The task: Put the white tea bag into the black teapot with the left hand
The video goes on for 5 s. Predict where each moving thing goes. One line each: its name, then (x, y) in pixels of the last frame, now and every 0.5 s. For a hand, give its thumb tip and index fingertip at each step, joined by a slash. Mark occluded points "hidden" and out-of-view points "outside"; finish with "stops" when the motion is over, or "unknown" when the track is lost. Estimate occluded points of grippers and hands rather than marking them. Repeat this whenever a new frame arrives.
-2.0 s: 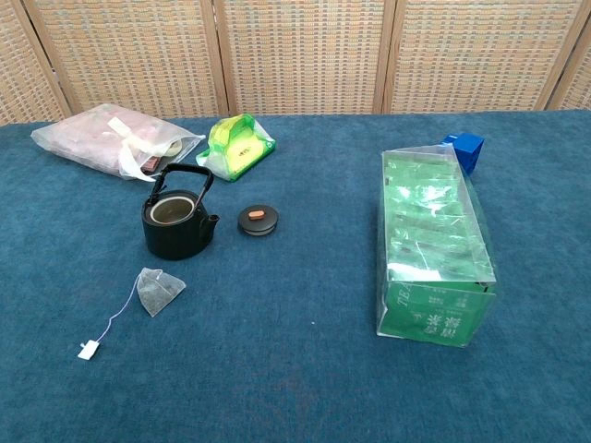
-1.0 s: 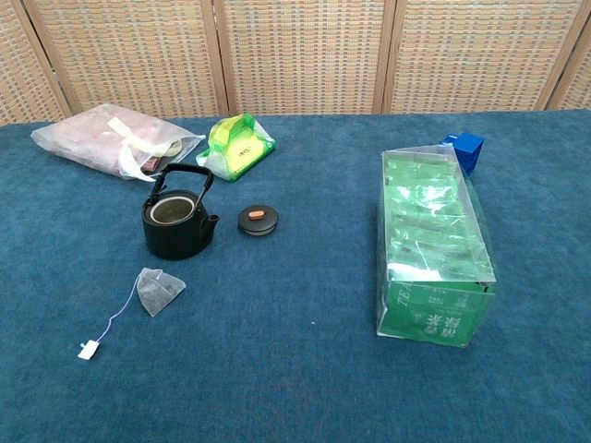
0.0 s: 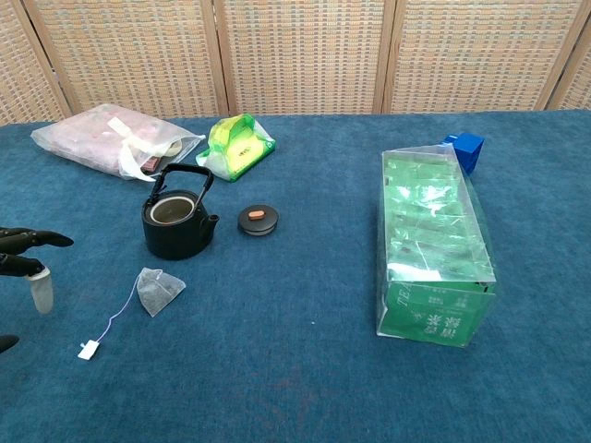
left robot hand: (18, 339)/(44, 311) (58, 353)/(78, 330) (79, 356)/(96, 334) (85, 358)/(101, 339) (83, 360)/(99, 340) (84, 364)/(99, 343) (87, 363)/(99, 345) (88, 363)/(97, 349) (91, 360)/(97, 347) (101, 339)/(105, 336) (111, 326)/(114, 326)

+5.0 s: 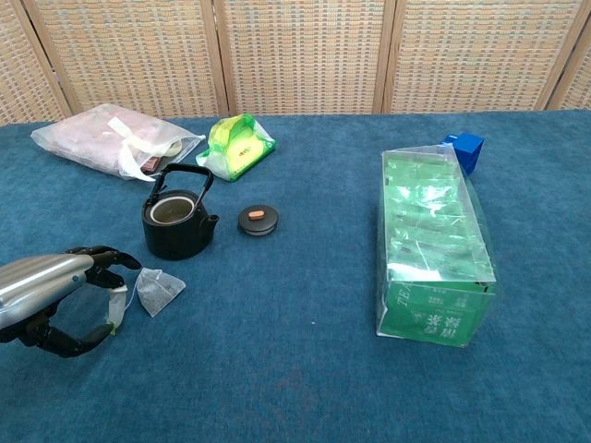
white tea bag with string and tag: (159, 291) (159, 291) (150, 290) (176, 235) (170, 210) stops
left robot hand: (111, 326)/(114, 326) (101, 252)/(105, 251) (118, 162)/(122, 162) (127, 107)/(131, 106) (127, 82)/(132, 82) (123, 93)/(128, 92) (100, 119)/(105, 118) (77, 188)/(81, 187) (65, 246)/(84, 236) (70, 237)/(100, 210) (68, 211)/(103, 193)

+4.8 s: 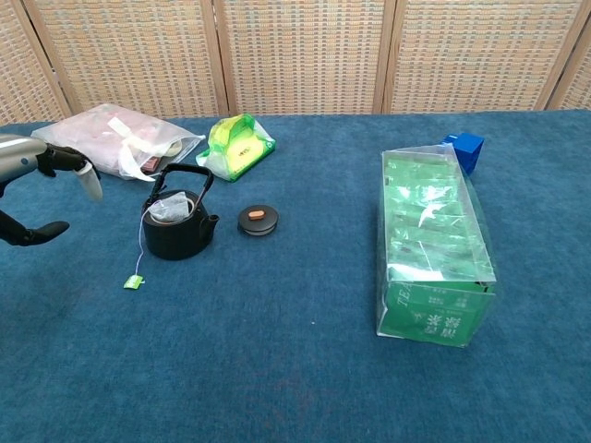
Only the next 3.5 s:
left robot hand: (68, 224)/(98, 199) (67, 190)/(111, 184) (99, 207)/(144, 198) (118, 220)/(158, 212) (134, 226)/(170, 218) (127, 196)/(168, 184) (50, 167)/(82, 129) outside

